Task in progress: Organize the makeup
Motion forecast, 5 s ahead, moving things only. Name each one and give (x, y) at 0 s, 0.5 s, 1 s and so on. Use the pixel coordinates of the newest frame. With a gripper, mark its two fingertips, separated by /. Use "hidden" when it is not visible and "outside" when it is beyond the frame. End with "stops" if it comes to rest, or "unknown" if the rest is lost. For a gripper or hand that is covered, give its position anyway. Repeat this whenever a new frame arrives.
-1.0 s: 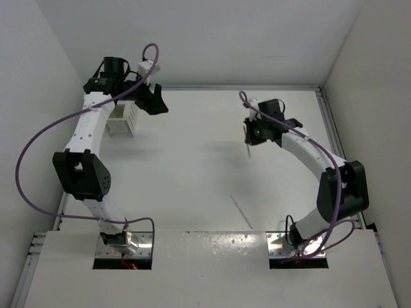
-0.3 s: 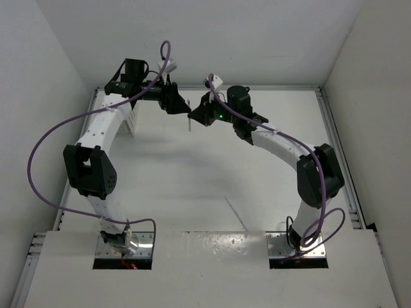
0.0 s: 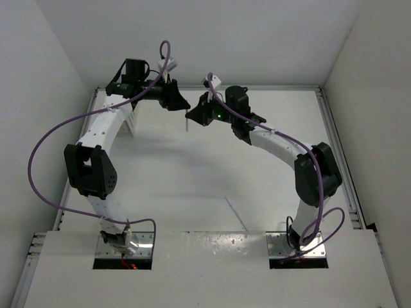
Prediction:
short white makeup pencil: (187, 116) (182, 114) (131, 99) (118, 103) hidden (121, 110) stops
long white makeup pencil: (236, 214) (236, 214) (236, 214) (236, 214) (236, 214) (236, 214) (239, 213) (225, 182) (186, 132) (176, 122) (175, 122)
robot's left gripper: (185, 101)/(190, 106) (186, 102)/(186, 102) (121, 84)/(122, 84) (118, 94)/(118, 94) (106, 100)/(121, 102) (100, 94)/(117, 97) (106, 101)/(122, 103) (120, 102)/(134, 104) (162, 100)/(170, 107) (168, 99)/(172, 104) (172, 102)/(174, 105)
robot's right gripper: (187, 114)/(187, 114) (180, 120)/(190, 112) (195, 141)/(209, 131) (213, 164)/(226, 155) (228, 188)/(238, 181) (232, 204)/(239, 196) (233, 203)/(235, 201) (227, 187)/(227, 187) (178, 109)/(178, 109) (174, 112)/(174, 112) (172, 111)/(172, 111)

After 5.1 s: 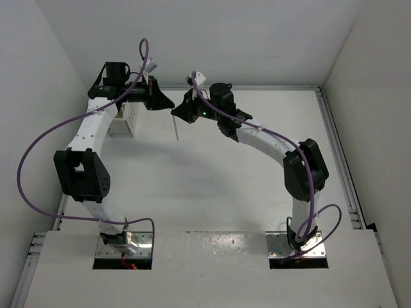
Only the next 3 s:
long white makeup pencil: (175, 122) (164, 116) (121, 96) (117, 104) (121, 108) stops
robot's left gripper: (173, 104)/(174, 104) (171, 103)/(171, 103) (113, 79)/(113, 79) (113, 89)/(113, 89) (102, 95)/(116, 96) (39, 99)/(58, 95) (54, 127)/(71, 122)
robot's right gripper: (172, 111)/(172, 111) (168, 122)/(182, 112) (183, 129)/(199, 117) (192, 139)/(208, 129) (198, 142)/(214, 132) (238, 138)/(258, 135) (258, 142)/(280, 143)

